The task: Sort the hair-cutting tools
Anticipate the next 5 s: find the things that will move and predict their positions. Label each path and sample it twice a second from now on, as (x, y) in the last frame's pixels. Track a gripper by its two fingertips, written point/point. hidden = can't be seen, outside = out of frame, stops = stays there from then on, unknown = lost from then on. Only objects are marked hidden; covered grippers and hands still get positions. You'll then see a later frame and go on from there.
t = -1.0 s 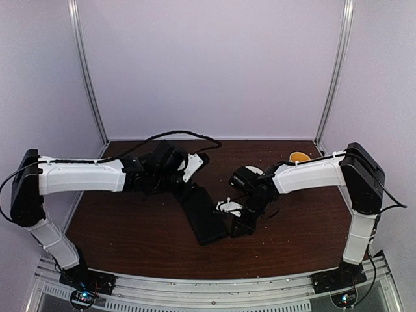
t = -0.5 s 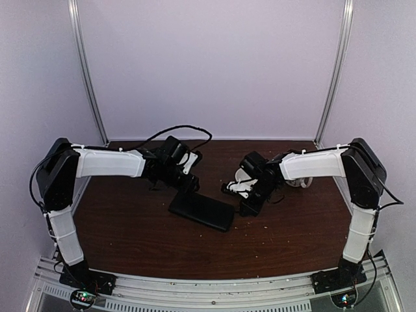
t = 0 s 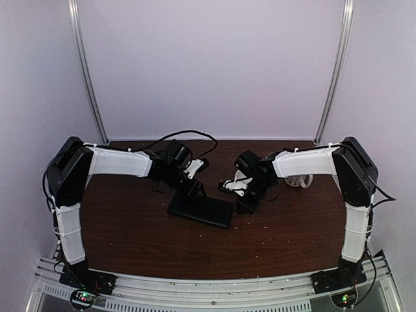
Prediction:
black zippered case: (201, 209) (202, 216) (202, 216) (203, 217) (207, 215) (212, 212) (216, 212) (216, 212) (216, 207) stops
robot's left gripper: (197, 192)/(205, 197) (193, 203)/(201, 209) (215, 207)/(220, 220) (222, 210)/(226, 223) (228, 213)/(231, 222) (233, 216)/(235, 223) (236, 221)/(238, 227) (209, 197)/(215, 214) (205, 184)/(215, 193) (215, 192)/(221, 197) (222, 193)/(223, 194)
robot's right gripper: (239, 212)/(239, 212) (236, 207)/(237, 206) (235, 208)/(235, 207) (235, 208)/(235, 208) (240, 214)/(240, 213) (253, 221)/(254, 220) (256, 227)/(256, 226) (251, 233)/(251, 232) (256, 210)/(256, 209) (255, 211)/(255, 210) (252, 223)/(252, 222)

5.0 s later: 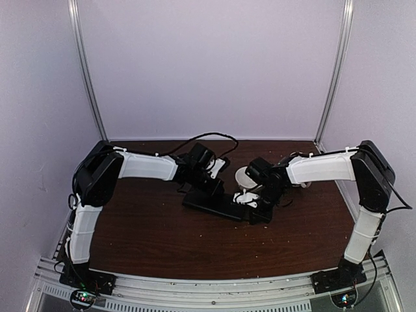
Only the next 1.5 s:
black zippered case: (215, 205) (212, 206) (205, 211) (205, 211)
robot's left gripper: (222, 193)/(223, 194) (216, 193)/(221, 196) (184, 176)/(193, 183) (136, 147)/(154, 158)
robot's right gripper: (251, 223)/(251, 223) (252, 224)/(253, 217) (283, 179)/(288, 170) (308, 167)/(329, 150)

